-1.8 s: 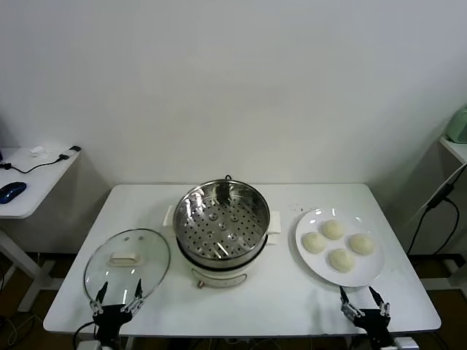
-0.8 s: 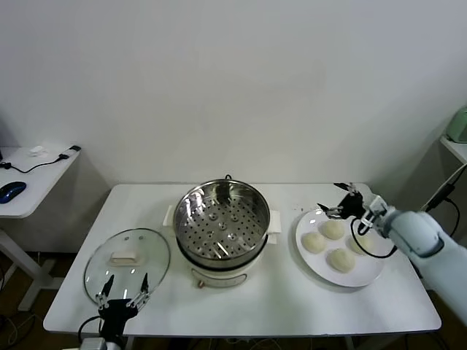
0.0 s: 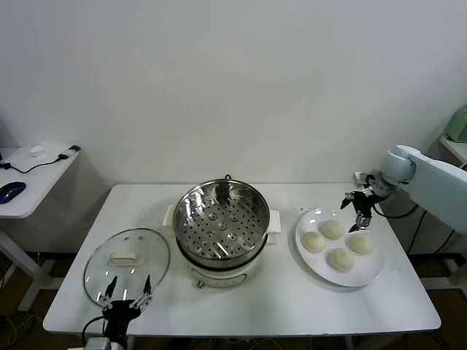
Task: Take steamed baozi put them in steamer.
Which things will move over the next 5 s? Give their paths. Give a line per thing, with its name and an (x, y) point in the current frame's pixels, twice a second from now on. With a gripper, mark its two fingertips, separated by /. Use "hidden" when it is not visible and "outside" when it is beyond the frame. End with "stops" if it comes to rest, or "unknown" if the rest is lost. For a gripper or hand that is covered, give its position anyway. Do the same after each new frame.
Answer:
white baozi: (333, 229) (333, 229) (332, 229) (328, 222) (305, 190) (268, 187) (231, 201) (226, 205) stops
robot's left gripper: (115, 278)/(147, 276) (120, 281)/(151, 279) (125, 285)/(156, 284) (128, 289)/(160, 289) (132, 285)/(163, 286) (131, 283)/(163, 284) (129, 284)/(161, 285) (131, 285)/(163, 285) (133, 287)/(165, 287) (130, 283)/(162, 283) (127, 287)/(159, 287)
robot's right gripper: (342, 211)/(349, 234) (335, 214)/(341, 236) (334, 217)/(337, 238) (334, 219)/(337, 236) (310, 179)/(317, 196) (245, 187)/(262, 202) (222, 198)/(242, 206) (215, 201)/(237, 209) (221, 185)/(245, 198) (303, 185)/(318, 208) (325, 221)/(332, 245)

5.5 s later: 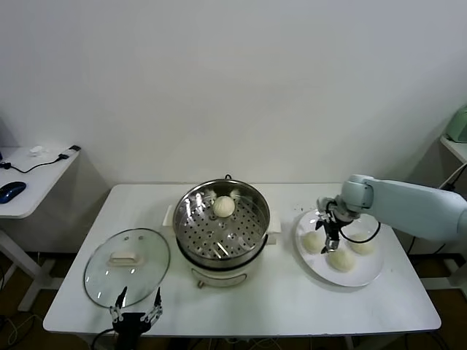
white baozi: (314, 242) (313, 242) (308, 217) (268, 198) (222, 205) (201, 221) stops
robot's left gripper: (126, 288)/(158, 288) (126, 289)/(158, 290) (132, 289)/(164, 290) (139, 284)/(171, 285) (138, 282)/(170, 284) (138, 283)/(171, 284) (139, 283)/(171, 284) (141, 284)/(173, 286) (139, 284)/(171, 286) (138, 288)/(170, 290) (136, 288)/(168, 289)
robot's right gripper: (318, 231)/(322, 254) (315, 233)/(318, 253) (313, 213)/(317, 231) (263, 179)/(266, 199) (217, 200)/(219, 221) (202, 212)/(203, 231) (205, 207)/(207, 233) (266, 188)/(273, 213) (338, 220)/(348, 246) (348, 242)/(355, 268) (342, 247)/(348, 272)

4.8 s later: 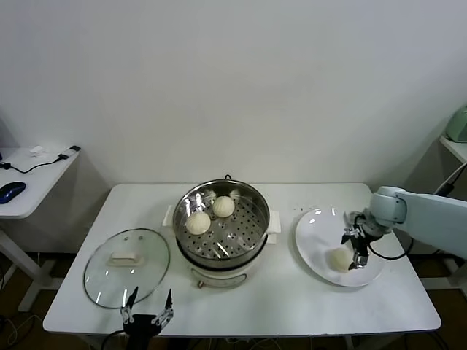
white baozi: (341, 260) (340, 251) (327, 234) (272, 201) (229, 234) (221, 245) stops
robot's right gripper: (344, 245)/(350, 271) (341, 250)/(345, 270) (331, 218)/(338, 237) (257, 193)/(274, 211) (219, 235)/(243, 242) (209, 243)/(233, 247) (211, 224)/(241, 232) (305, 177)/(323, 200) (362, 213)/(374, 238) (366, 230)/(374, 254) (364, 236)/(369, 255)

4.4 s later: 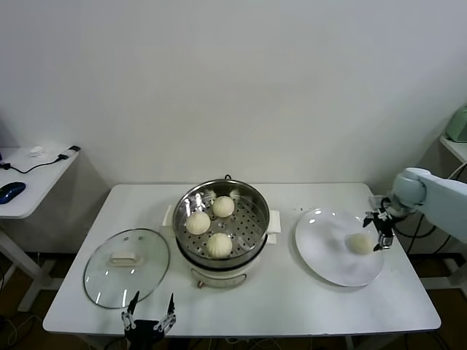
white baozi: (361, 244) (360, 237) (360, 231) (292, 197) (252, 208) (247, 220) stops
robot's left gripper: (138, 293)/(171, 294) (139, 294)/(172, 295) (141, 292)/(174, 294) (149, 289)/(182, 292) (149, 290)/(181, 293) (148, 290)/(180, 293) (146, 289)/(179, 292) (139, 283)/(172, 285) (123, 265)/(156, 265) (121, 260)/(154, 260) (98, 255)/(133, 258)
robot's right gripper: (367, 228)/(375, 252) (363, 234)/(368, 256) (360, 224)/(364, 242) (295, 182)/(298, 202) (253, 203)/(256, 224) (250, 213)/(253, 232) (243, 205)/(245, 231) (236, 147)/(226, 171) (287, 132)/(266, 149) (345, 176)/(319, 183) (363, 236)/(336, 237)

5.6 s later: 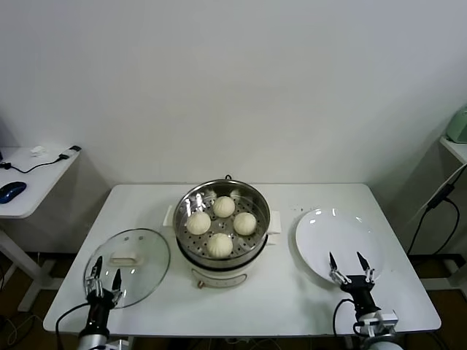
glass lid with white handle: (127, 268) (127, 268) (127, 268) (127, 268) (122, 263) (103, 241) (143, 215) (195, 215) (221, 218) stops
robot's left gripper: (99, 258)/(119, 270) (109, 252)/(120, 265) (113, 246)/(121, 258) (119, 249)/(121, 253) (117, 246)/(118, 247) (93, 224)/(94, 226) (123, 192)/(124, 194) (184, 191)/(184, 192) (214, 193)/(215, 195) (216, 197)/(216, 198) (215, 197)/(215, 199)
robot's right gripper: (360, 255)/(332, 254) (363, 262)/(335, 261) (362, 265)/(334, 263) (360, 266)/(332, 264) (363, 262)/(334, 260) (364, 257)/(335, 256) (363, 259)/(333, 258) (365, 265)/(336, 264) (369, 264)/(339, 262) stops

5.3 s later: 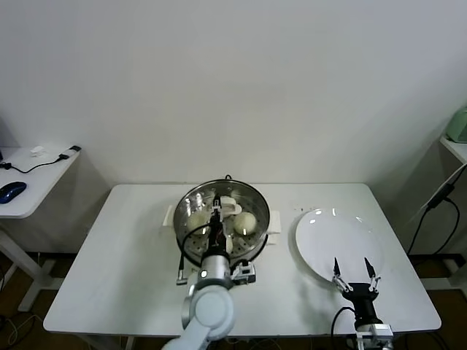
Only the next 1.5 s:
robot's left gripper: (216, 196)/(218, 204) (210, 189)/(220, 209) (151, 195)/(182, 209) (119, 235)/(150, 236)
robot's right gripper: (368, 261)/(338, 260) (366, 261)/(336, 260) (361, 260)/(331, 259) (356, 257)/(327, 257)

